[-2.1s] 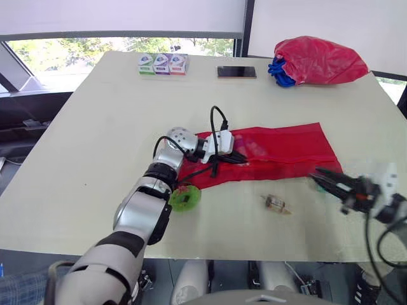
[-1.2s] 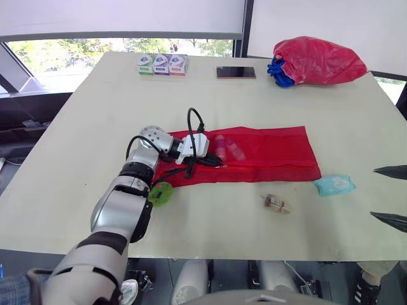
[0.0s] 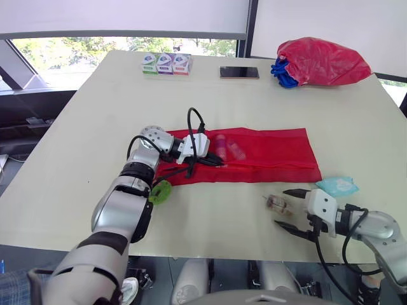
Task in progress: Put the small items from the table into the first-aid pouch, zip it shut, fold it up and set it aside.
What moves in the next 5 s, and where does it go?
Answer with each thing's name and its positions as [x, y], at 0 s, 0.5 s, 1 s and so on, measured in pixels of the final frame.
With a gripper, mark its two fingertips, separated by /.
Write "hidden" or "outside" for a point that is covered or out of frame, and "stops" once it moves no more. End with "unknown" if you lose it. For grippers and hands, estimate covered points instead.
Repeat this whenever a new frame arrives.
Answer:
red first-aid pouch: [233, 157] [237, 157] [241, 158] [245, 159] [247, 161] [244, 161] [242, 163] [245, 165] [247, 165] [245, 163] [238, 163]
small clear-wrapped brown roll: [279, 205] [272, 191] [268, 180] [272, 175] [275, 170] [269, 165] [263, 166] hidden hidden [251, 148] [243, 148]
green donut zipper charm: [156, 192] [160, 192] [163, 193] [166, 196] [171, 201] [178, 212] [184, 219] [188, 223] [189, 223] [185, 216] [172, 211]
left gripper: [224, 165]/[223, 161] [228, 164]/[228, 161] [233, 164]/[232, 161] [237, 165]/[236, 162] [241, 166]/[240, 163] [243, 169]/[241, 165] [244, 170]/[243, 166] [248, 171]/[246, 168] [248, 170]/[247, 167] [243, 166]/[242, 162] [233, 166]/[232, 163]
right gripper: [274, 220]/[282, 192] [271, 203]/[277, 185] [268, 188]/[274, 179] [270, 182]/[277, 174] [271, 177]/[279, 168] [265, 172]/[273, 163] [255, 168]/[263, 161] [252, 166]/[259, 159] [254, 169]/[260, 162] [256, 170]/[263, 165] [271, 168]/[276, 164]

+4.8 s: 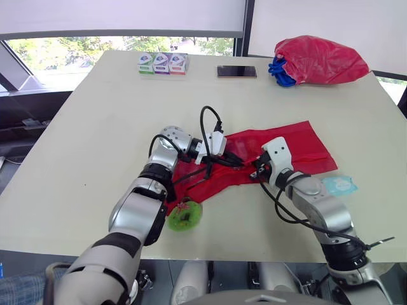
red first-aid pouch: [245, 163] [226, 161] [211, 158] [212, 158] [214, 158] [214, 157] [215, 156] [214, 156] [213, 157] [214, 157] [218, 157]
small clear-wrapped brown roll: [251, 147] [233, 149] [220, 147] [222, 147] [224, 146] [225, 145] [225, 145] [224, 145] [223, 146] [224, 146] [229, 146]
light blue packet: [336, 186] [333, 186] [333, 186] [335, 186] [338, 187] [339, 187] [338, 187] [337, 186] [336, 186] [334, 187] [317, 190]
green donut zipper charm: [185, 215] [153, 203] [133, 191] [135, 190] [136, 190] [137, 190] [137, 190] [136, 192] [136, 193] [137, 193] [140, 193]
left gripper: [244, 165]/[243, 162] [216, 166]/[215, 163] [199, 162]/[200, 157] [227, 168]/[227, 154] [254, 174]/[254, 150] [271, 172]/[270, 151] [275, 163]/[274, 154] [277, 160]/[275, 157] [276, 163]/[275, 161] [277, 164]/[276, 162] [282, 163]/[281, 161]
right gripper: [252, 163]/[258, 158] [299, 174]/[303, 173] [336, 202]/[353, 173] [333, 202]/[352, 173] [329, 201]/[350, 172] [327, 200]/[350, 175] [323, 192]/[349, 174] [332, 195]/[344, 171] [340, 200]/[337, 172] [337, 196]/[336, 179] [317, 198]/[323, 188]

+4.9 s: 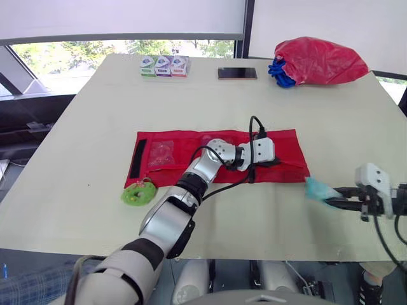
red first-aid pouch: [217, 157] [223, 157] [225, 159] [228, 161] [231, 162] [233, 163] [234, 164] [229, 165] [273, 168] [300, 169] [300, 169]
small clear-wrapped brown roll: [228, 146] [233, 146] [236, 147] [239, 149] [242, 151] [243, 152] [244, 154] [239, 156] [283, 158] [310, 159] [310, 159]
light blue packet: [323, 192] [293, 184] [294, 177] [295, 169] [296, 162] [297, 160] [298, 160] [293, 159] [336, 161] [362, 162] [361, 162]
green donut zipper charm: [139, 193] [142, 193] [145, 193] [147, 193] [149, 193] [150, 192] [152, 192] hidden hidden [212, 196] [212, 196]
left gripper: [280, 163]/[279, 160] [288, 165]/[287, 162] [292, 168]/[290, 165] [295, 170]/[294, 167] [299, 173]/[297, 170] [301, 175]/[299, 172] [295, 178]/[294, 170] [258, 186]/[262, 153] [222, 195]/[227, 160] [203, 198]/[205, 163] [208, 166]/[197, 150]
right gripper: [324, 201]/[329, 189] [291, 189]/[300, 183] [293, 186]/[301, 180] [295, 183]/[302, 177] [299, 179]/[305, 175] [308, 180]/[313, 178] [303, 190]/[309, 189] [312, 189]/[317, 188] [357, 192]/[359, 188] [382, 187]/[385, 185] [340, 177]/[357, 156]

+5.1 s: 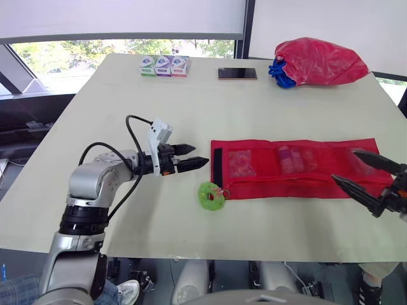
red first-aid pouch: [300, 169] [300, 169] [300, 169] [305, 167] [309, 166] [309, 166] [303, 165] [288, 163] [262, 161] [249, 159] [240, 158]
small clear-wrapped brown roll: [310, 159] [311, 160] [311, 160] [313, 159] [315, 158] [315, 157] [310, 156] [295, 154] [272, 153] [259, 151] [251, 149]
light blue packet: [361, 162] [362, 163] [362, 163] [364, 163] [367, 163] [366, 163] [361, 160] [345, 155] [322, 151] [310, 151] [301, 150]
green donut zipper charm: [212, 196] [213, 196] [214, 197] [217, 193] [221, 188] [223, 182] [248, 167] [306, 164] [357, 166] [360, 173] [350, 173]
left gripper: [209, 160]/[196, 148] [220, 165]/[215, 163] [230, 164]/[226, 164] [229, 162]/[225, 162] [230, 160]/[226, 160] [230, 160]/[227, 160] [225, 162]/[222, 162] [207, 165]/[204, 165] [184, 165]/[180, 165] [172, 163]/[169, 163] [163, 156]/[160, 156]
right gripper: [331, 175]/[352, 151] [302, 177]/[318, 147] [296, 179]/[312, 147] [249, 203]/[259, 170] [217, 218]/[220, 186] [218, 199]/[221, 184] [248, 176]/[253, 171] [308, 168]/[312, 165] [362, 170]/[365, 165] [376, 178]/[378, 172] [322, 192]/[343, 196]

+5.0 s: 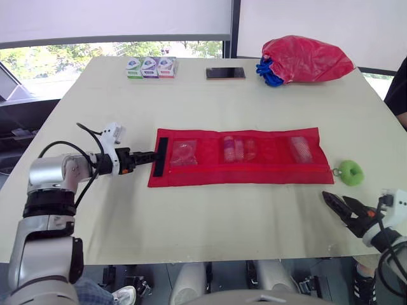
red first-aid pouch: [240, 158] [244, 157] [241, 157] [240, 156] [267, 165] [262, 172] [245, 174] [243, 174] [245, 173] [246, 173] [240, 174]
small clear-wrapped brown roll: [251, 149] [254, 149] [252, 149] [251, 148] [272, 156] [286, 166] hidden hidden hidden hidden hidden
light blue packet: [301, 150] [305, 151] [302, 148] [300, 147] [324, 152] hidden hidden hidden hidden hidden hidden
green donut zipper charm: [350, 173] [354, 175] [351, 173] [347, 170] hidden [321, 132] [268, 162] [250, 169] [240, 170] [240, 170] [235, 171]
left gripper: [163, 156]/[160, 156] [188, 144]/[179, 123] [212, 168]/[214, 137] [221, 170]/[224, 137] [231, 159]/[230, 126] [229, 154]/[226, 119] [226, 155]/[224, 121] [210, 162]/[202, 140] [191, 170]/[176, 164] [195, 169]/[190, 168] [189, 175]/[185, 175]
right gripper: [322, 192]/[343, 196] [315, 181]/[321, 181] [316, 166]/[321, 166] [310, 161]/[315, 159] [342, 172]/[346, 172] [316, 170]/[320, 167] [277, 196]/[276, 185] [268, 192]/[272, 167] [266, 180]/[277, 140] [258, 181]/[266, 140] [251, 178]/[258, 142]

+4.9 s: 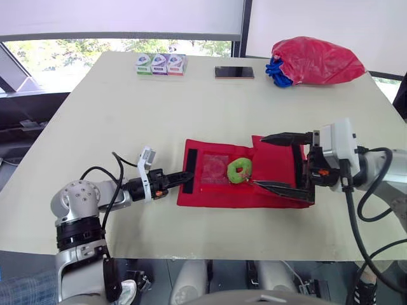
red first-aid pouch: [245, 173] [219, 175] [231, 170] [242, 165] [253, 166] [257, 171] [256, 172] [254, 172] [256, 173] stops
green donut zipper charm: [240, 171] [216, 172] [224, 167] [231, 161] [243, 165] hidden hidden hidden hidden hidden hidden
left gripper: [194, 175]/[190, 175] [169, 177]/[165, 177] [197, 156]/[194, 155] [226, 135]/[223, 133] [245, 140]/[242, 139] [261, 154]/[258, 152] [267, 162]/[264, 160] [273, 162]/[271, 151] [285, 172]/[284, 162] [284, 194]/[284, 189] [279, 214]/[279, 210]
right gripper: [252, 182]/[260, 140] [244, 164]/[249, 146] [240, 168]/[244, 158] [236, 173]/[239, 169] [274, 166]/[276, 161] [326, 181]/[333, 167] [333, 185]/[341, 161] [331, 185]/[339, 158] [331, 186]/[339, 160] [328, 188]/[337, 162] [327, 190]/[336, 164]

